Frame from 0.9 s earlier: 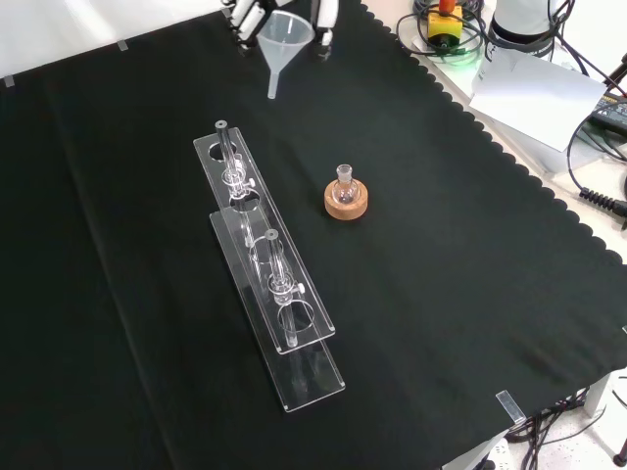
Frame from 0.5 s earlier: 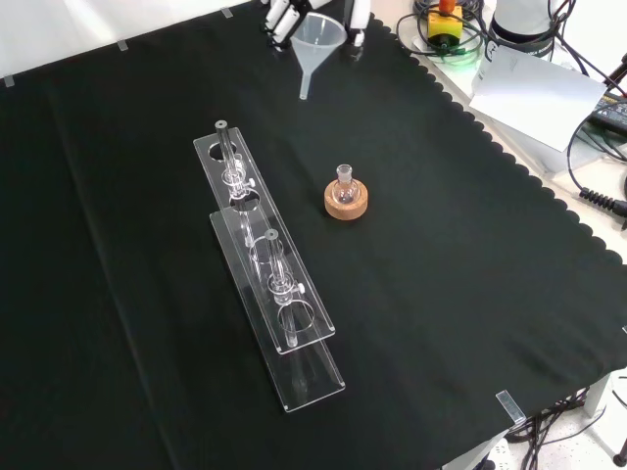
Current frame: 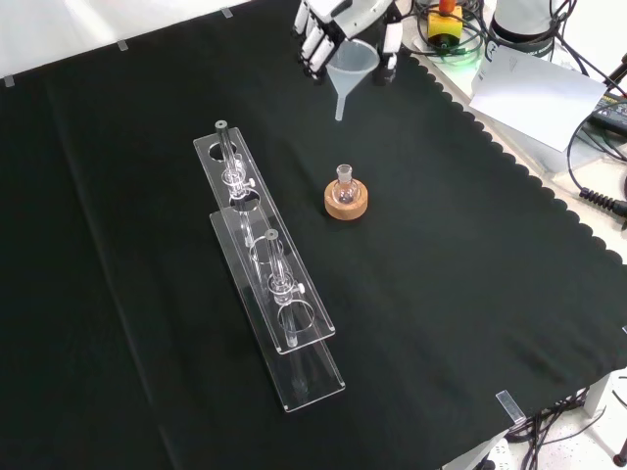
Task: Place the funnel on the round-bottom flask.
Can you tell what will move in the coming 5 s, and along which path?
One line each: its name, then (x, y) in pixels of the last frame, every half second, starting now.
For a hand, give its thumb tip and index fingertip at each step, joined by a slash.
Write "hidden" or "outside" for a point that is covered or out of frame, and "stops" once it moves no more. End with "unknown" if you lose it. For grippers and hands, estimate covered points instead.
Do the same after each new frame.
translucent plastic funnel: (349, 71) (357, 105) (356, 116) (352, 121) (349, 127) (348, 130) (347, 135) (346, 138) (346, 141) (344, 144) (343, 147)
white five-fingered robot hand: (385, 78)/(317, 78) (390, 112)/(326, 117) (386, 122)/(326, 127) (382, 129)/(323, 134) (379, 134)/(320, 140) (377, 137)/(319, 143) (376, 142)/(317, 149) (375, 145)/(317, 152) (374, 148)/(317, 156) (372, 148)/(313, 159) (370, 148)/(309, 162)

